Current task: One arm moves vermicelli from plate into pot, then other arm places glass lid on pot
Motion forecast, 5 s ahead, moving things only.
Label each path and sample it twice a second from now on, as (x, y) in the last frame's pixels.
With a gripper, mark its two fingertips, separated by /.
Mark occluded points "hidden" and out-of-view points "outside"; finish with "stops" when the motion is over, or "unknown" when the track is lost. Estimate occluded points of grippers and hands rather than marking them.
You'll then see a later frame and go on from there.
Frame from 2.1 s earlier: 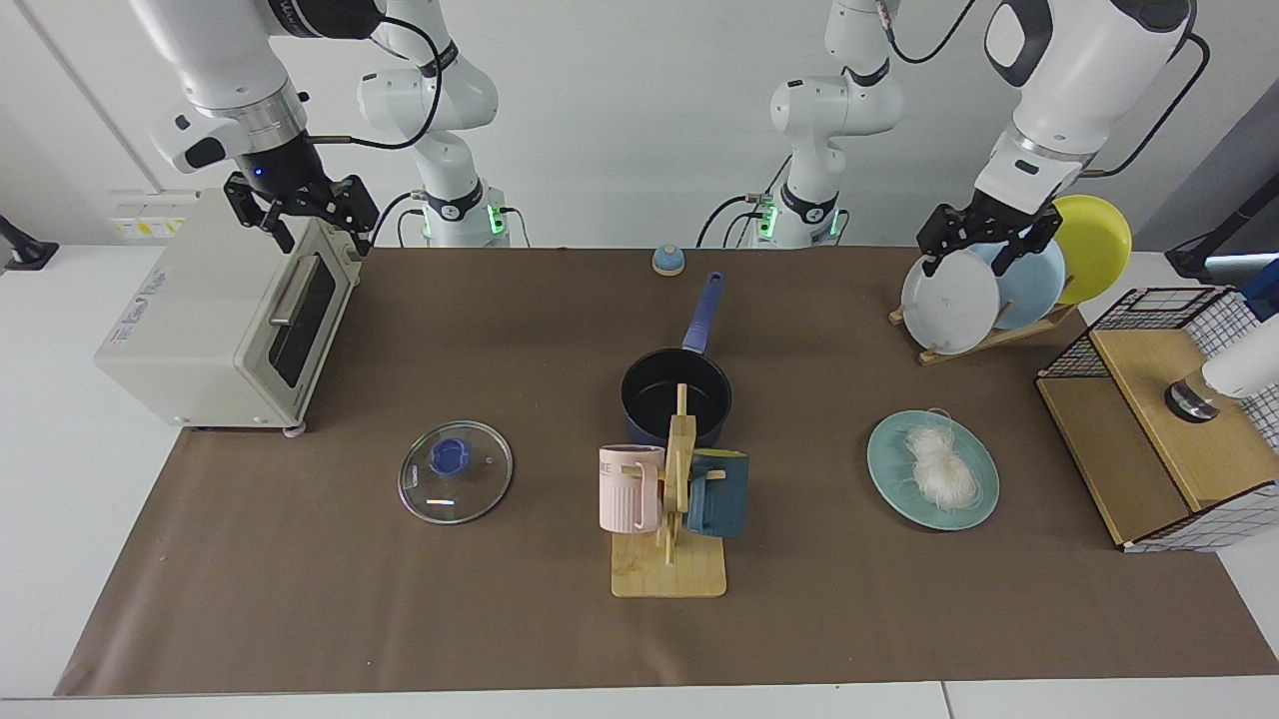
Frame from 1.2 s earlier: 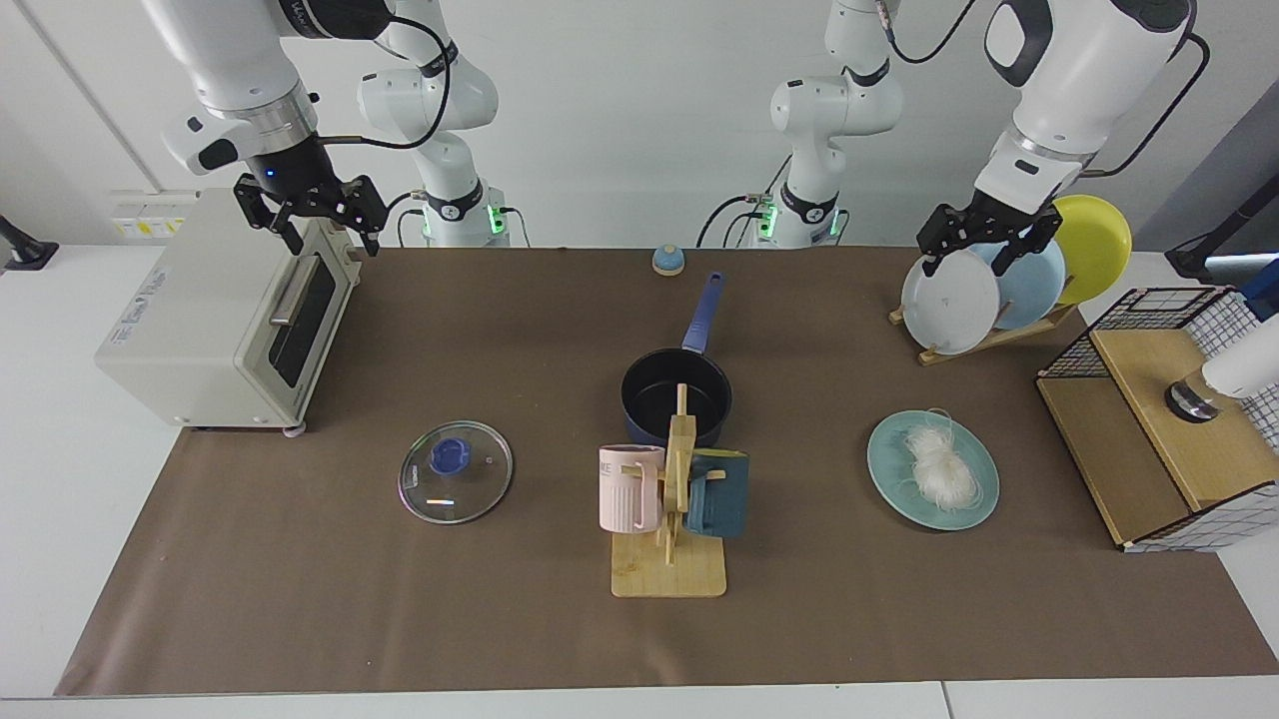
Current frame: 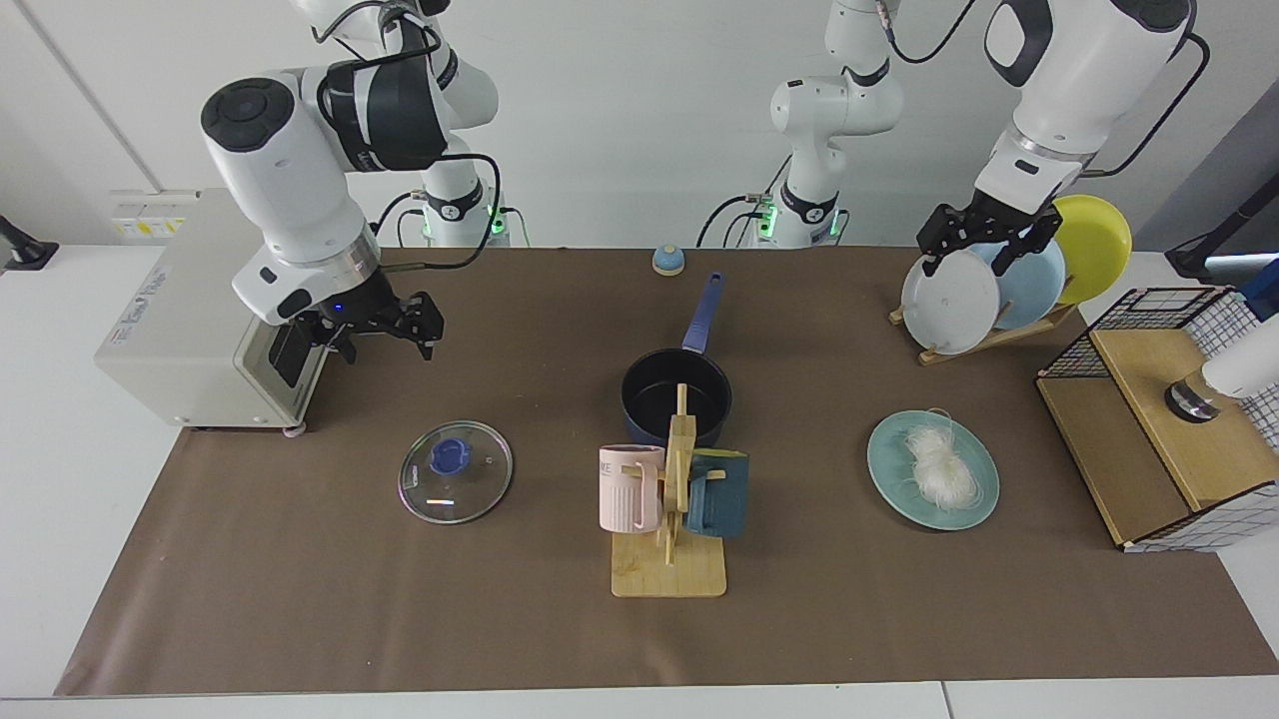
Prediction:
glass lid with blue knob: (456, 471) (456, 471) (456, 471) (456, 471) (456, 471) (456, 471) (456, 471) (456, 471) (456, 471) (442, 450) (416, 414)
white vermicelli bundle: (939, 465) (939, 465) (939, 465) (939, 465) (941, 467) (944, 470) (945, 471) (947, 469) (947, 437) (868, 381) (742, 344)
robot's left gripper: (930, 272)/(993, 271) (930, 272)/(993, 271) (930, 272)/(993, 271) (933, 305)/(997, 303) (929, 444)/(986, 438) (925, 476)/(977, 466) (918, 487)/(968, 477) (922, 483)/(949, 477) (930, 457)/(958, 452) (868, 353)/(897, 350) (718, 344)/(748, 344)
robot's right gripper: (357, 360)/(427, 357) (395, 431)/(461, 425) (421, 453)/(480, 448) (422, 458)/(480, 453) (431, 464)/(488, 458) (424, 469)/(481, 465) (426, 470)/(483, 465) (435, 471)/(475, 468) (444, 472)/(475, 469) (437, 457)/(468, 454) (403, 411)/(436, 407)

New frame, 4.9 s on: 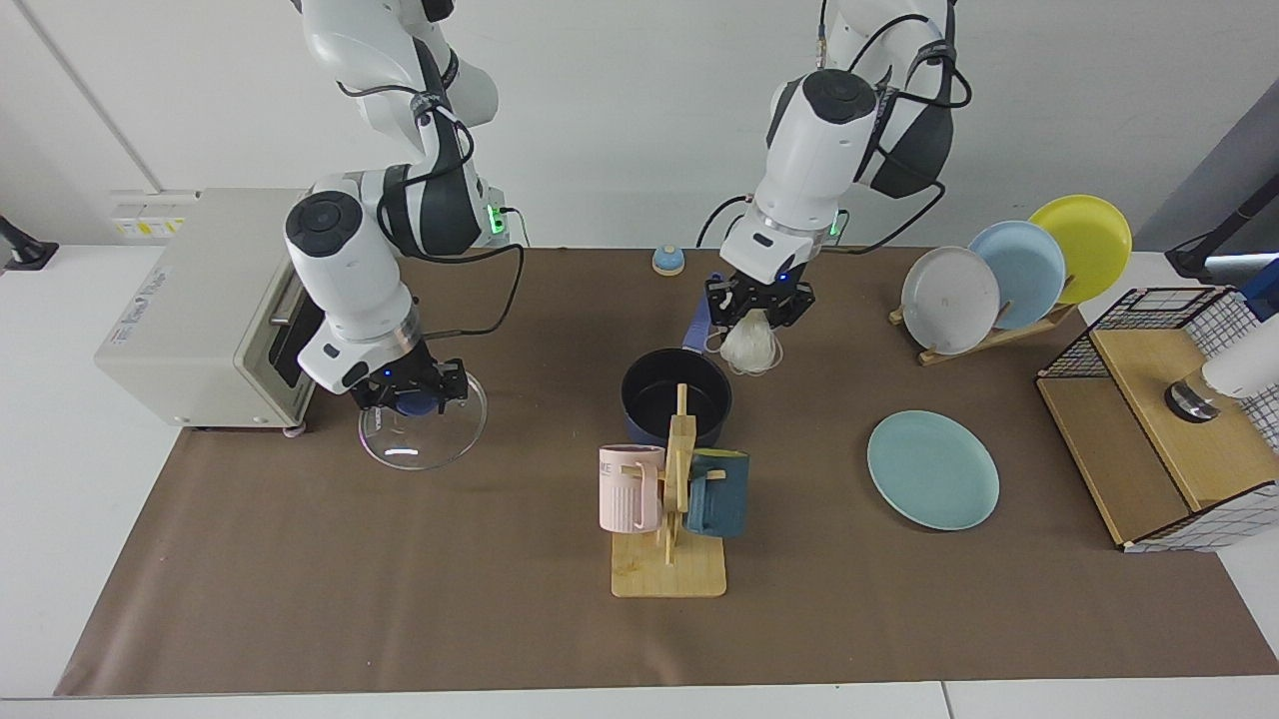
glass lid with blue knob: (422, 417) (382, 387) (390, 387) (410, 386) (429, 382) (491, 380) (586, 365) (651, 366) (679, 388) stops
white vermicelli bundle: (749, 340) (695, 378) (673, 406) stops
robot's left gripper: (729, 341)/(758, 341) (678, 375)/(705, 377) (658, 406)/(683, 408) (658, 411)/(682, 413) (653, 404)/(702, 406) (707, 368)/(767, 369) (852, 332)/(917, 332) (928, 315)/(993, 318) stops
robot's right gripper: (410, 416)/(443, 413) (370, 388)/(404, 383) (377, 388)/(411, 382) (394, 386)/(428, 381) (418, 383)/(451, 378) (478, 378)/(511, 377) (572, 363)/(603, 365) (644, 356)/(674, 362) (668, 382)/(697, 389) stops

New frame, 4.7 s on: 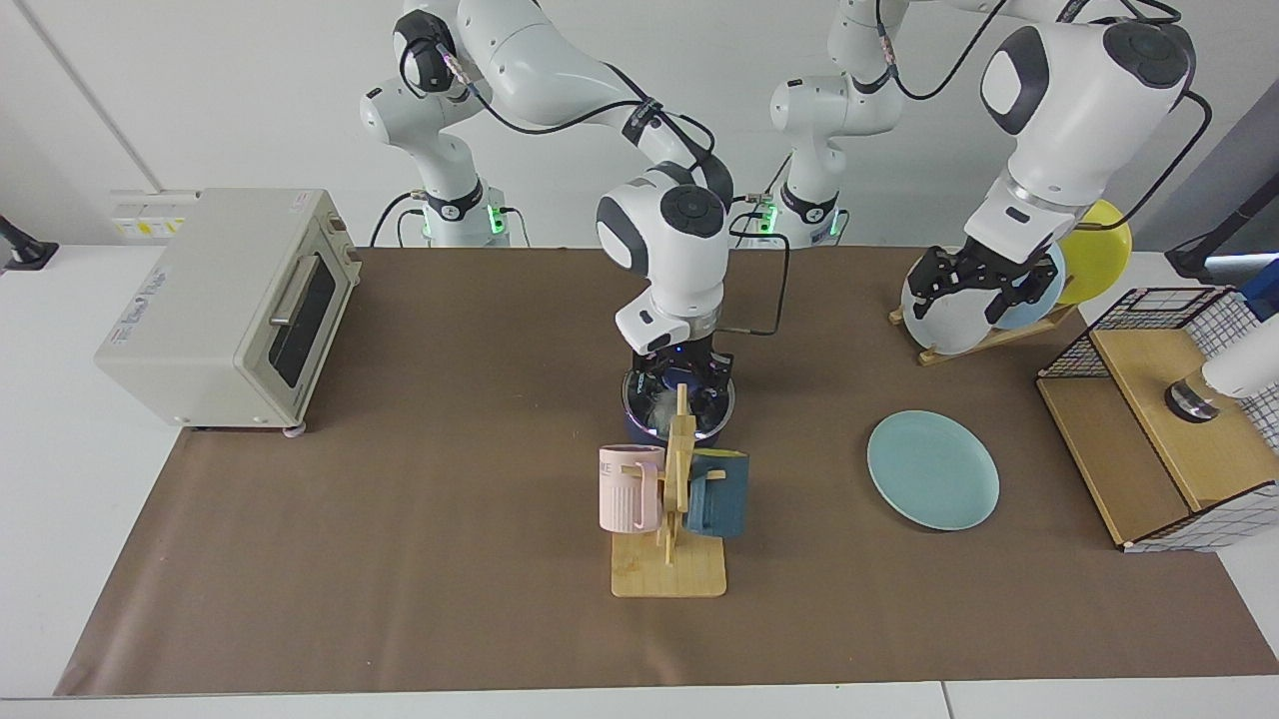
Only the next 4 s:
robot's right gripper: (667, 391)/(696, 397) (666, 391)/(696, 397) (665, 387)/(693, 394) (660, 384)/(698, 394) (641, 368)/(698, 382) (598, 338)/(663, 346) (471, 339)/(543, 332) (348, 331)/(422, 325) (312, 264)/(384, 259)

